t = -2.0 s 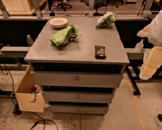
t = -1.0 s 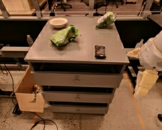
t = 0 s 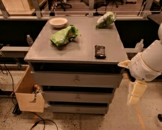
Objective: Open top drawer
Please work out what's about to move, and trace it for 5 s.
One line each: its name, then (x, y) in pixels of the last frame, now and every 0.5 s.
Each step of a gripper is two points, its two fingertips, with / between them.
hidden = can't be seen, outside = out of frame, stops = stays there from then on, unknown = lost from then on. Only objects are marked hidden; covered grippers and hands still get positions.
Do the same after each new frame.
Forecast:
gray top drawer: (77, 74) (77, 74) (77, 74) (77, 74) (77, 74) (77, 74) (77, 74) (77, 74) (77, 74) (77, 75) (76, 79)
robot gripper with yellow fingers: (118, 65)/(130, 104) (112, 66)/(124, 103) (107, 68)/(118, 102) (106, 69)/(115, 102) (104, 70)/(111, 102) (103, 70)/(108, 101) (101, 69)/(107, 99) (99, 68)/(103, 97) (98, 70)/(100, 91) (97, 73)/(97, 87) (96, 79)/(97, 87)

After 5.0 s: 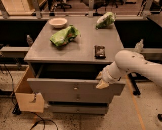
gray top drawer: (76, 79) (76, 81) (76, 83) (75, 85) (75, 87) (75, 88) stops
robot gripper with yellow fingers: (96, 79)/(97, 87) (96, 83)/(97, 90) (96, 86)/(96, 93) (96, 90)/(96, 97) (96, 92)/(96, 99) (96, 94)/(97, 101) (96, 95)/(97, 102) (98, 87)/(99, 110) (99, 80)/(102, 117) (100, 81)/(102, 106) (101, 83)/(102, 95)

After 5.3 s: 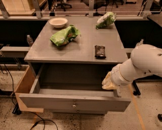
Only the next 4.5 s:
gray top drawer: (75, 88) (75, 88) (75, 88) (75, 88) (75, 88) (75, 90) (75, 93) stops
robot gripper with yellow fingers: (102, 84)/(103, 88) (102, 82)/(103, 86) (103, 81)/(103, 84) (102, 85)/(102, 88) (101, 90)/(102, 93) (99, 94)/(100, 97) (97, 101)/(98, 103) (98, 97)/(99, 100) (100, 92)/(101, 95) (102, 89)/(103, 92)

